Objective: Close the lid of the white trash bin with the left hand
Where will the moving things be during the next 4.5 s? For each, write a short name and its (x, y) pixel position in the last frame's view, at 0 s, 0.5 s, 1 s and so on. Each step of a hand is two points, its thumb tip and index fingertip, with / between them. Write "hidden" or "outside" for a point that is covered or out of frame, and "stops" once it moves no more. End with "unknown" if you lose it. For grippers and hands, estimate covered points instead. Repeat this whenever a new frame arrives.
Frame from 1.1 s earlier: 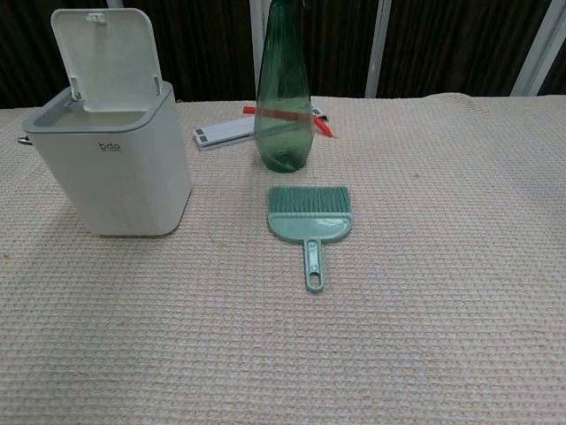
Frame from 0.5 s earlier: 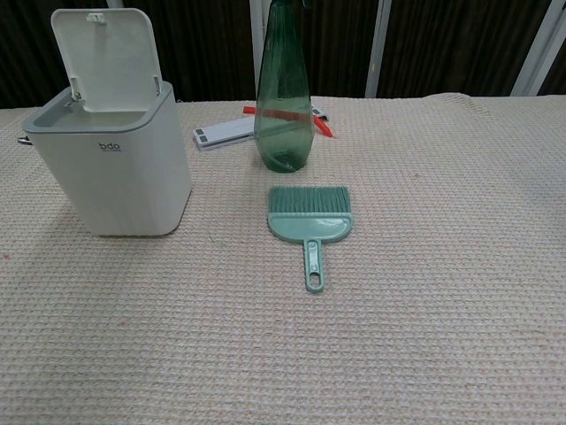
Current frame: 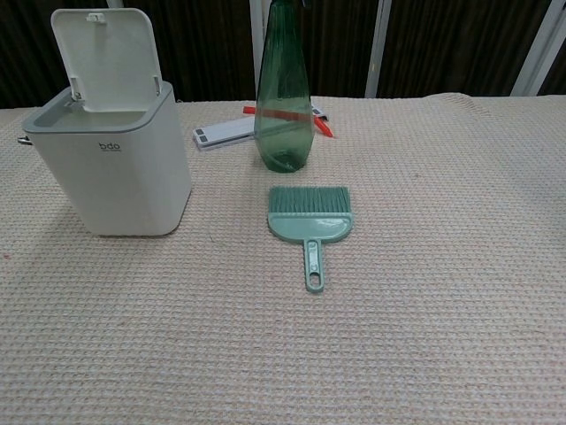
white trash bin lid: (108, 60) (108, 60) (108, 60) (108, 60) (104, 60) (95, 65) (88, 85) (94, 100) (99, 106) (100, 105)
left robot hand: outside outside (32, 4)/(75, 0) (73, 14)/(111, 6) (61, 12)/(97, 11) (35, 31)/(75, 28) (4, 66)/(54, 73) (10, 95)/(62, 101) (21, 102)/(73, 106) (24, 86)/(76, 89)

